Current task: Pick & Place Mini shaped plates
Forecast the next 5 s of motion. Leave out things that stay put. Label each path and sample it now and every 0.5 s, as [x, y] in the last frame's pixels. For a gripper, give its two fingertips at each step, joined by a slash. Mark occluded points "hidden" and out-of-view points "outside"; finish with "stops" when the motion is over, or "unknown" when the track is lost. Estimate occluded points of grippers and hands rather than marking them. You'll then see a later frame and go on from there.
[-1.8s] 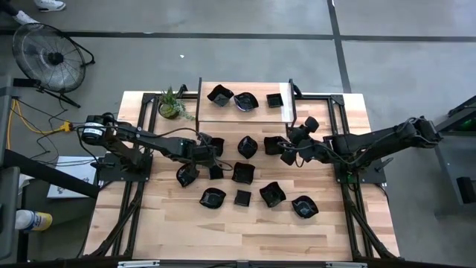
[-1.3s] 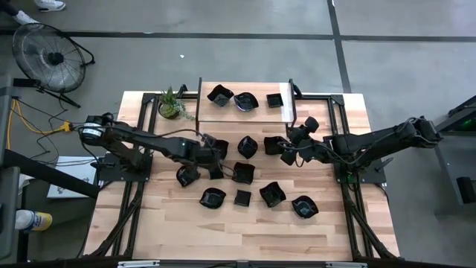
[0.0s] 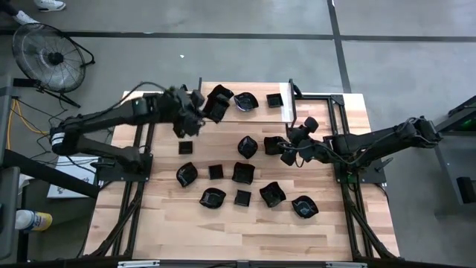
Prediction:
black wavy square bowl: [216, 109] [218, 91] [221, 92] [221, 92] [221, 92] [219, 83] [221, 90] [221, 92] stops
robot's left gripper: [206, 114]/[206, 114] [208, 97]/[208, 97] [209, 97]/[209, 97] [208, 97]/[208, 97] [209, 97]/[209, 97] [208, 90]/[208, 90] [209, 95]/[209, 95] [208, 96]/[208, 97] stops

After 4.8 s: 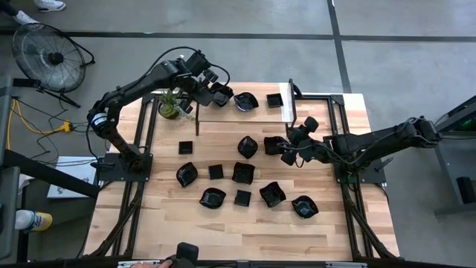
robot's left gripper: [209, 99]/[209, 99] [209, 99]/[209, 100] [209, 97]/[206, 99] [206, 95]/[203, 98] [193, 101]/[191, 104] [183, 130]/[181, 134] [181, 132]/[182, 136] [180, 147]/[179, 150] [183, 150]/[182, 154] stops

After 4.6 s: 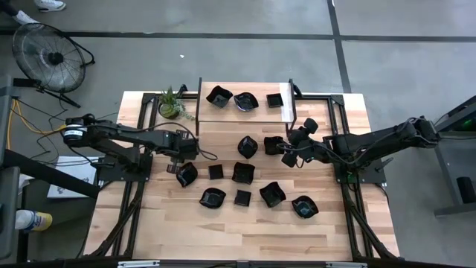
small black square plate: hidden hidden hidden hidden hidden [195, 150] [204, 152] [210, 149] [215, 145] stops
robot's left gripper: [184, 151]/[183, 155] [185, 151]/[184, 154] [185, 151]/[184, 154] [184, 152]/[184, 152] [183, 152]/[183, 153] [189, 153]/[189, 153] [197, 153]/[197, 153] [208, 145]/[208, 145] [210, 143]/[210, 143] [212, 139]/[212, 139] [212, 139]/[212, 139]
robot's right gripper: [280, 139]/[285, 131] [280, 139]/[285, 131] [280, 139]/[285, 131] [280, 140]/[285, 132] [280, 140]/[285, 132] [276, 143]/[281, 134] [264, 146]/[269, 137] [253, 147]/[258, 138] [238, 148]/[242, 138] [227, 148]/[233, 139] [225, 143]/[230, 134]

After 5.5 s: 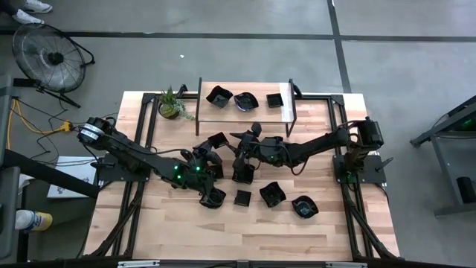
small black square plate: [218, 141] [218, 141] [218, 141] [218, 141] [218, 141] [218, 141] [218, 141] [218, 141] [218, 141] [218, 141] [228, 129]

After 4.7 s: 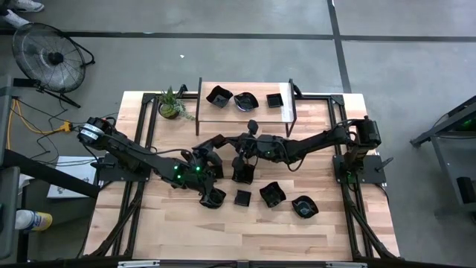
small black square plate: [218, 141] [235, 121] [252, 102] [260, 97] [267, 97] [274, 97] [274, 98] [273, 100] stops
robot's left gripper: [214, 140]/[211, 140] [204, 129]/[200, 130] [189, 127]/[188, 131] [181, 132]/[182, 137] [179, 134]/[181, 141] [183, 140]/[185, 148] [183, 151]/[183, 159] [185, 155]/[185, 163] [185, 153]/[185, 161] [185, 153]/[185, 161] [195, 159]/[194, 167]
robot's right gripper: [225, 139]/[225, 139] [232, 129]/[232, 129] [259, 99]/[259, 99] [273, 94]/[273, 94] [280, 95]/[280, 95] [280, 97]/[280, 97] [279, 97]/[279, 97] [280, 99]/[280, 99] [279, 100]/[281, 99] [279, 98]/[283, 96] [288, 96]/[291, 93]

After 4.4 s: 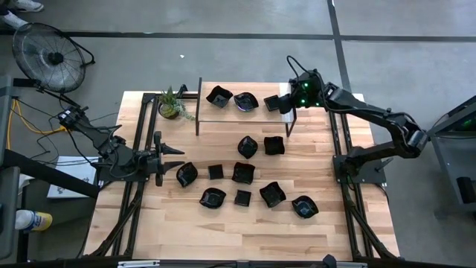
black wavy square bowl: [274, 145] [274, 145] [274, 145] [274, 145] [274, 145] [274, 145] [274, 145] [275, 145] [274, 147] [272, 148] [262, 150]
robot's left gripper: [185, 153]/[185, 161] [190, 157]/[190, 165] [207, 155]/[206, 163] [199, 153]/[198, 161] [194, 152]/[194, 160] stops
robot's right gripper: [278, 99]/[282, 98] [287, 94]/[290, 91] [282, 122]/[284, 118] [278, 146]/[280, 141] [276, 157]/[276, 149] [276, 158]/[276, 150] [278, 156]/[278, 149] [280, 154]/[280, 151] [280, 155]/[280, 155] [276, 157]/[276, 157] [267, 158]/[267, 157]

